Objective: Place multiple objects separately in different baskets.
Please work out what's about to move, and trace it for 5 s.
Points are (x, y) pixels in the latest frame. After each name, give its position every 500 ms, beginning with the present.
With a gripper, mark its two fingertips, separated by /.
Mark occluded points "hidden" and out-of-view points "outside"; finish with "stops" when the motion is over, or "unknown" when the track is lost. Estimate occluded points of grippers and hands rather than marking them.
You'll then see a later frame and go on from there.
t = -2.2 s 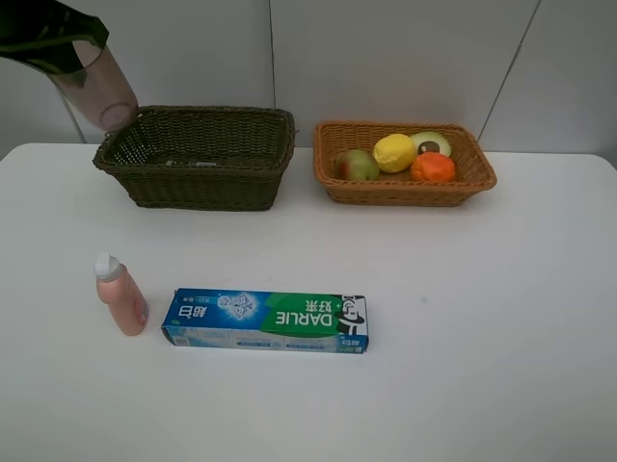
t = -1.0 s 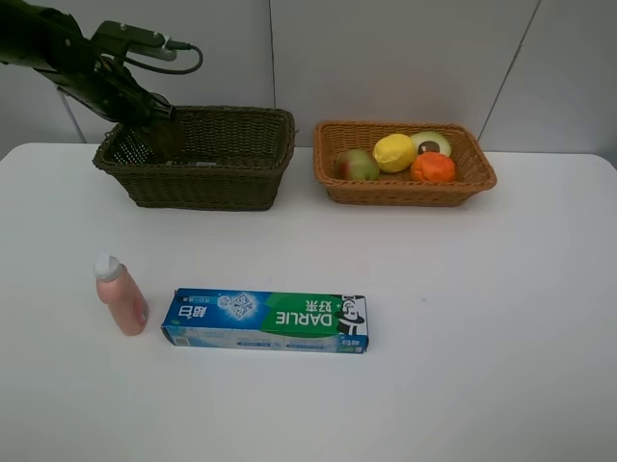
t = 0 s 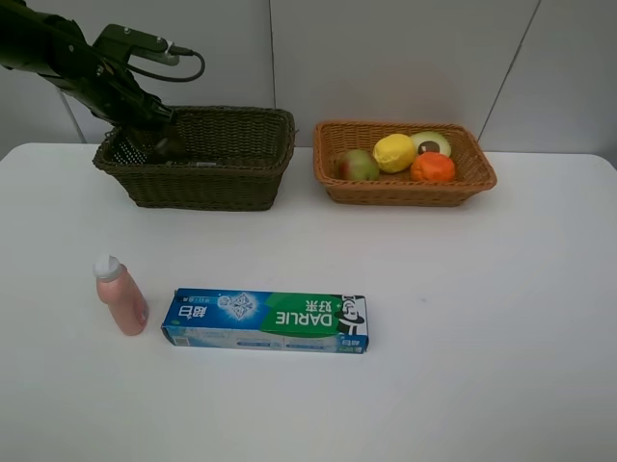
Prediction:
black robot gripper: (133, 140)/(158, 133) (129, 136)/(156, 132) (125, 133)/(155, 131) (93, 113)/(139, 125) (50, 104)/(109, 118) (33, 120)/(103, 132) (33, 200)/(105, 211) (46, 275)/(115, 285) (62, 301)/(130, 307) (72, 303)/(140, 303) (77, 302)/(128, 303)

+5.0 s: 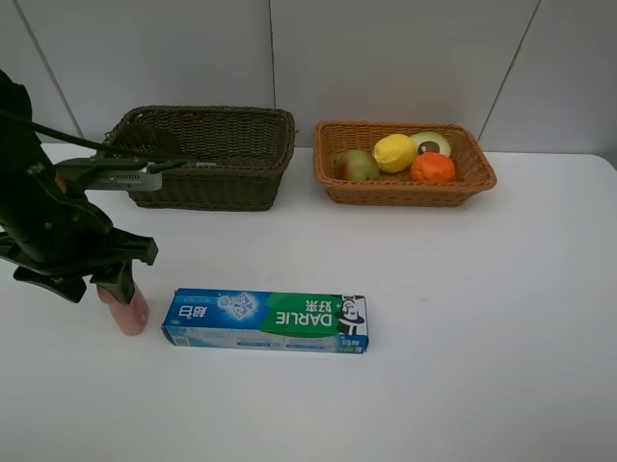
pink bottle with white cap: (121, 296) (129, 280) (129, 280) (129, 280) (129, 280) (129, 280) (129, 280) (129, 280) (132, 282) stops
black robot gripper: (77, 302)/(128, 303) (101, 304)/(111, 304) (101, 305)/(111, 305) (102, 305)/(114, 305) (92, 298)/(131, 300) (82, 291)/(149, 294) (95, 269)/(162, 274) (106, 265)/(172, 270) (117, 267)/(164, 271) (123, 270)/(156, 271) (123, 270)/(156, 271)

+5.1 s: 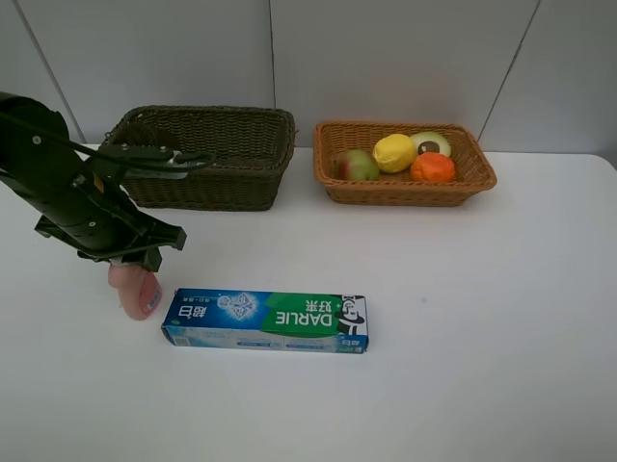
pink bottle with white cap: (134, 283) (134, 264) (140, 204) (148, 140) (159, 94) (186, 117) (180, 129) (181, 135) (182, 133) (184, 136) (192, 133)
black robot gripper: (123, 270)/(156, 271) (122, 250)/(157, 252) (125, 188)/(164, 191) (130, 123)/(171, 125) (143, 78)/(181, 79) (173, 102)/(207, 102) (167, 115)/(198, 116) (169, 122)/(198, 122) (170, 120)/(199, 120) (165, 123)/(202, 126) (155, 126)/(206, 132)

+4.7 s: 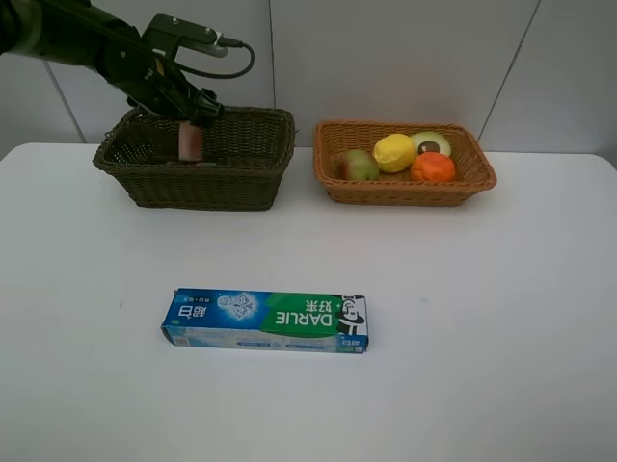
black robot gripper: (156, 122)/(206, 128) (154, 129)/(205, 134) (148, 119)/(201, 127) (189, 137)/(233, 152) (230, 166)/(263, 189) (264, 227)/(276, 262) (269, 266)/(272, 309) (267, 293)/(266, 339) (266, 302)/(264, 348) (266, 302)/(263, 348) (264, 309)/(262, 355)

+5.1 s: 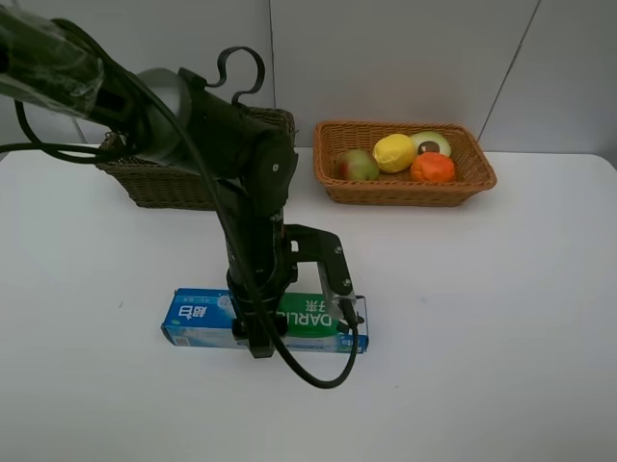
blue and green Darlie toothpaste box: (265, 320) (266, 324) (267, 327) (267, 327) (267, 326) (265, 302) (260, 246) (256, 189) (202, 134) (209, 96) (229, 94)
black robot gripper: (263, 311)/(261, 357) (270, 315)/(271, 363) (266, 321)/(266, 353) (266, 321)/(266, 354) (267, 319)/(268, 352) (267, 295)/(270, 327) (262, 242)/(265, 271) (257, 190)/(261, 215) (203, 134)/(211, 156) (207, 101)/(216, 122) (223, 102)/(232, 121)

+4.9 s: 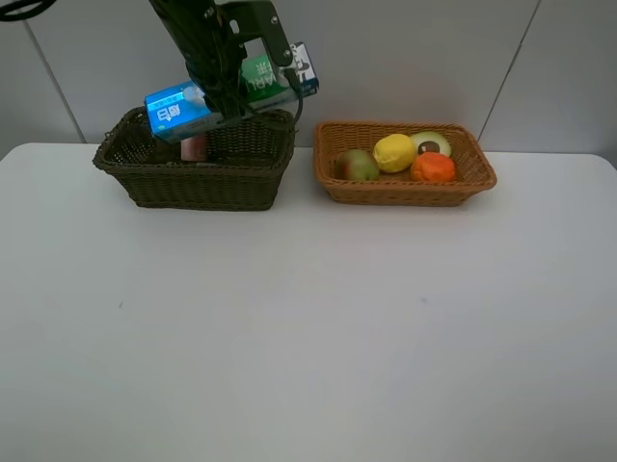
blue and green Darlie toothpaste box: (231, 92) (221, 100) (228, 94) (229, 109) (231, 123) (231, 131) stops
black robot gripper: (225, 100)/(234, 119) (218, 107)/(227, 125) (225, 101)/(233, 119) (225, 108)/(236, 127) (225, 115)/(239, 134) (216, 112)/(233, 133) (194, 96)/(215, 119) (172, 79)/(198, 105) (159, 69)/(187, 97) outside outside

